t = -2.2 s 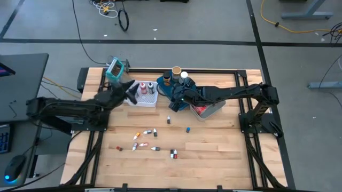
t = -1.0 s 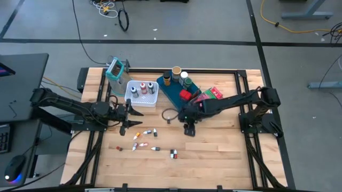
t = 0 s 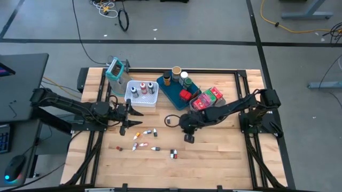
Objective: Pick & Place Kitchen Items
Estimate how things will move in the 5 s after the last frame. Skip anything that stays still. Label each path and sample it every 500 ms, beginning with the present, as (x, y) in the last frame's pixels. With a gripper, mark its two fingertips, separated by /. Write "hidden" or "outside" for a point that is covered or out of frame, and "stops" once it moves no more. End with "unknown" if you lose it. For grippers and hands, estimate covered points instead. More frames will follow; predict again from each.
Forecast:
small brown bottle: (119, 148) (119, 148) (119, 148) (119, 148) (119, 148) (119, 148) (119, 148) (122, 146) (127, 143) (137, 119) (141, 101)
robot's left gripper: (143, 115)/(142, 122) (143, 115)/(142, 122) (143, 112)/(143, 119) (143, 112)/(143, 119) (142, 122)/(139, 129) (132, 151)/(125, 157) (126, 153)/(120, 158) (123, 148)/(118, 153) (128, 148)/(126, 150) (142, 118)/(142, 120) (142, 95)/(143, 97)
robot's right gripper: (182, 131)/(183, 129) (157, 101)/(157, 98) (151, 97)/(152, 95) (151, 96)/(153, 91) (143, 102)/(144, 97) (142, 110)/(143, 105) (142, 110)/(143, 105) (142, 110)/(143, 105) (142, 110)/(143, 105) (156, 108)/(157, 103) (159, 112)/(160, 107)

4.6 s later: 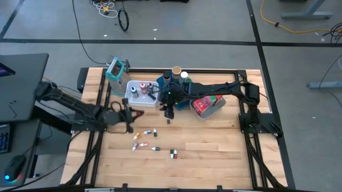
small brown bottle: (139, 113) (141, 98) hidden hidden hidden hidden hidden hidden hidden hidden (139, 98)
robot's left gripper: (143, 111)/(143, 113) (142, 95)/(144, 97) (141, 94)/(142, 96) (141, 92)/(144, 97) (144, 93)/(147, 98) (144, 93)/(147, 98) (145, 93)/(147, 98) (145, 93)/(148, 98) (146, 94)/(148, 99) (150, 116)/(149, 121) (149, 128)/(147, 135)
robot's right gripper: (160, 109)/(160, 104) (159, 112)/(159, 107) (157, 111)/(158, 106) (158, 114)/(158, 109) (169, 112)/(173, 109) (168, 118)/(172, 116) (166, 122)/(170, 119) (164, 123)/(168, 120) (171, 125)/(173, 121) (163, 132)/(164, 125) (159, 132)/(160, 123)

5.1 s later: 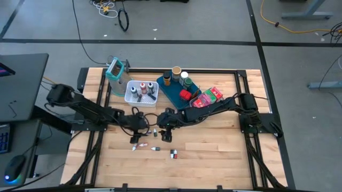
small purple-grey bottle: (148, 132) (148, 132) hidden hidden hidden hidden hidden hidden hidden (136, 96) (136, 96)
small dark green bottle: (155, 133) (155, 133) (155, 133) (155, 133) (155, 132) (153, 131) (151, 131) (151, 131) (151, 131) (149, 111) (151, 100)
robot's left gripper: (148, 128)/(147, 135) (149, 128)/(149, 131) (148, 106)/(149, 110) (143, 93)/(144, 96) (140, 89)/(143, 93) (141, 89)/(144, 94) (140, 89)/(143, 94) (141, 91)/(144, 96) (142, 92)/(145, 97) (140, 109)/(142, 114) (138, 125)/(140, 130)
robot's right gripper: (159, 132)/(160, 123) (159, 133)/(160, 123) (158, 133)/(159, 123) (154, 129)/(157, 121) (154, 135)/(158, 127) (155, 134)/(156, 128) (155, 135)/(155, 127) (152, 135)/(151, 125) (152, 133)/(152, 129) (150, 116)/(151, 112) (151, 95)/(152, 91)

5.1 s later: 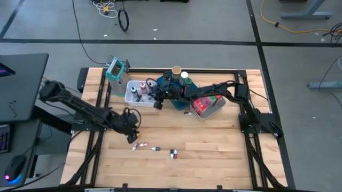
small orange bottle: (137, 135) hidden (138, 136) hidden hidden (144, 92) hidden hidden hidden hidden hidden
grey bin of colourful packets: (207, 103) (207, 103) (207, 103) (207, 103) (207, 103) (207, 103) (208, 103) (210, 101) (212, 100) stops
robot's left gripper: (137, 128)/(139, 133) (134, 132)/(137, 137) (135, 130)/(137, 136) (138, 130)/(139, 133) (146, 106)/(147, 109) (143, 92)/(144, 94) (143, 91)/(146, 94) (145, 90)/(148, 94) stops
robot's right gripper: (151, 95)/(152, 90) (150, 95)/(152, 90) (149, 96)/(151, 91) (150, 99)/(152, 93) (163, 114)/(164, 108) (170, 125)/(171, 119) (182, 126)/(183, 120) (189, 117)/(191, 110) stops

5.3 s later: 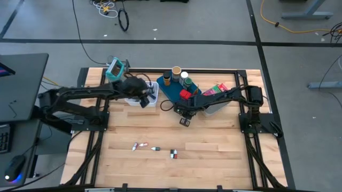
robot's left gripper: (148, 89)/(150, 93) (127, 79)/(130, 84) (121, 80)/(124, 84) (121, 81)/(124, 85) (133, 97)/(133, 102) (140, 112)/(139, 118) (147, 124)/(146, 130) (151, 129)/(150, 135) stops
robot's right gripper: (186, 116)/(187, 114) (179, 118)/(180, 116) (148, 103)/(148, 101) (148, 96)/(149, 94) (148, 99)/(150, 93) (157, 127)/(157, 121) (171, 146)/(170, 139) (181, 161)/(176, 156) (177, 163)/(172, 158) (178, 156)/(173, 152) (176, 157)/(173, 151)

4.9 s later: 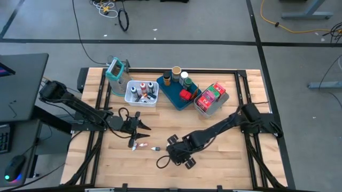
robot's left gripper: (151, 130)/(150, 135) (151, 130)/(150, 136) (151, 130)/(150, 136) (152, 129)/(151, 135) (151, 118)/(151, 124) (139, 100)/(141, 106) stops
robot's right gripper: (177, 158)/(174, 153) (176, 153)/(177, 146) (178, 152)/(181, 146) (181, 148)/(182, 145) (169, 130)/(170, 128) (150, 94)/(151, 92) (148, 94)/(150, 92) (146, 98)/(149, 92) (150, 129)/(148, 122) (165, 153)/(162, 147) (170, 150)/(167, 144)

